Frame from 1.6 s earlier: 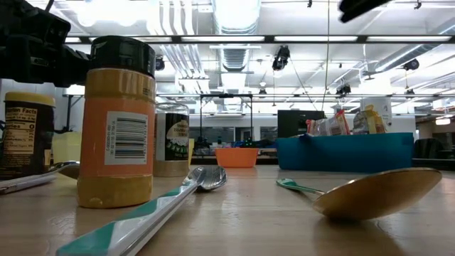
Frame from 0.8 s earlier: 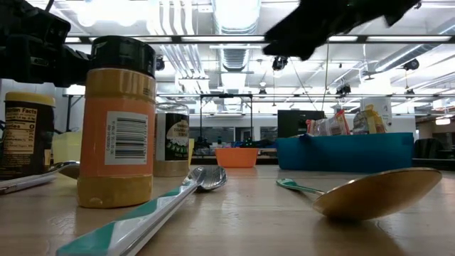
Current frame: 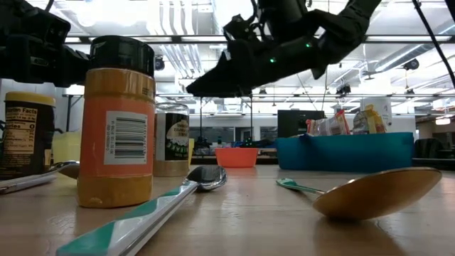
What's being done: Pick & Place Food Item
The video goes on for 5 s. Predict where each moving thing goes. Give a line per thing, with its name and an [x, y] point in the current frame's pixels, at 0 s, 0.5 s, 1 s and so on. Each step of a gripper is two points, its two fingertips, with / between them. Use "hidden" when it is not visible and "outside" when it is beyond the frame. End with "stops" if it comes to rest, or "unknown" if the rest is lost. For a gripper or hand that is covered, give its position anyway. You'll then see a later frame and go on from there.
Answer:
glass spice jar with dark label: [171, 140] [171, 140] [171, 140] [171, 140] [170, 140] [170, 140] [184, 121] [208, 90] [277, 46] [372, 20] [434, 2]
robot's right gripper: [186, 90]/[192, 93] [169, 109]/[179, 113] [150, 124]/[164, 125] [151, 125]/[164, 126] [154, 125]/[163, 125] [154, 125]/[164, 126] [156, 120]/[165, 121] [192, 76]/[198, 81] [258, 33]/[263, 44] [340, 11]/[342, 35] outside

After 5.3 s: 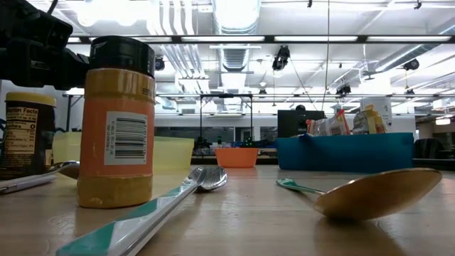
robot's right gripper: outside outside outside outside outside outside outside outside [382, 20]/[398, 33] [303, 23]/[309, 34] [259, 29]/[255, 44]

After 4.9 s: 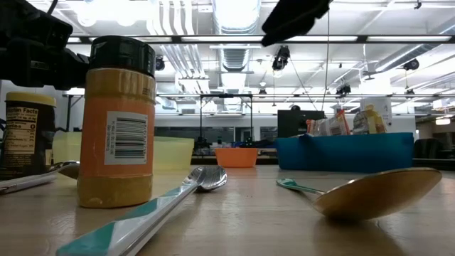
orange spice bottle with black cap: [118, 122] [118, 122] [118, 122] [118, 122] [118, 122] [118, 122] [118, 122] [122, 117] [141, 89] [160, 61] [221, 35]
robot's left gripper: [115, 76]/[115, 76] [115, 76]/[115, 76] [115, 78]/[115, 78] [115, 82]/[115, 82] [115, 88]/[115, 88] stops
robot's right gripper: [263, 32]/[262, 45] [251, 13]/[241, 37] [249, 12]/[232, 45] [180, 27]/[171, 61] [134, 31]/[134, 66] [137, 42]/[136, 74] [106, 77]/[114, 100] [98, 70]/[108, 93] [100, 75]/[107, 89] [103, 52]/[111, 70] outside

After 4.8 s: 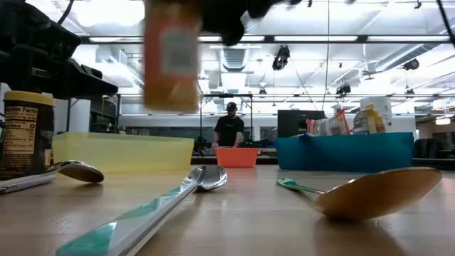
orange spice bottle with black cap: [172, 44] [296, 22] [395, 4] hidden hidden hidden hidden hidden hidden hidden hidden
robot's right gripper: outside/[156, 21] outside outside outside outside outside outside outside outside outside outside

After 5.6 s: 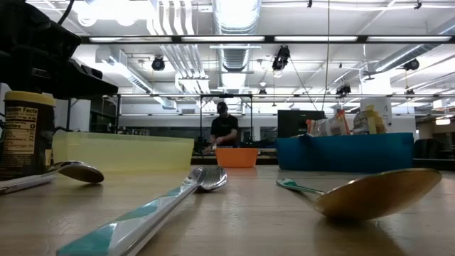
robot's right gripper: outside outside outside outside/[433, 40] [363, 42]/[345, 52] [300, 5]/[275, 28] [271, 6]/[243, 33] [244, 35]/[232, 49] [241, 68]/[233, 79] [231, 48]/[226, 59] [229, 41]/[223, 53]

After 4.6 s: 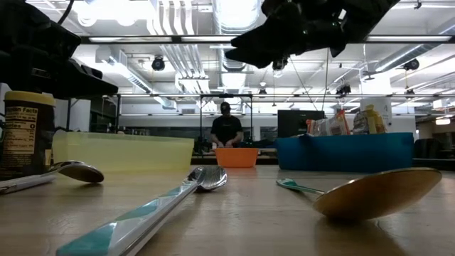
robot's left gripper: [115, 90]/[115, 90] [115, 90]/[115, 90] [115, 90]/[115, 90] [112, 48]/[112, 48] [102, 61]/[102, 61] [52, 66]/[52, 66] [36, 73]/[35, 58] [33, 81]/[27, 66] [41, 81]/[42, 69] [38, 83]/[39, 69] [35, 100]/[36, 87]

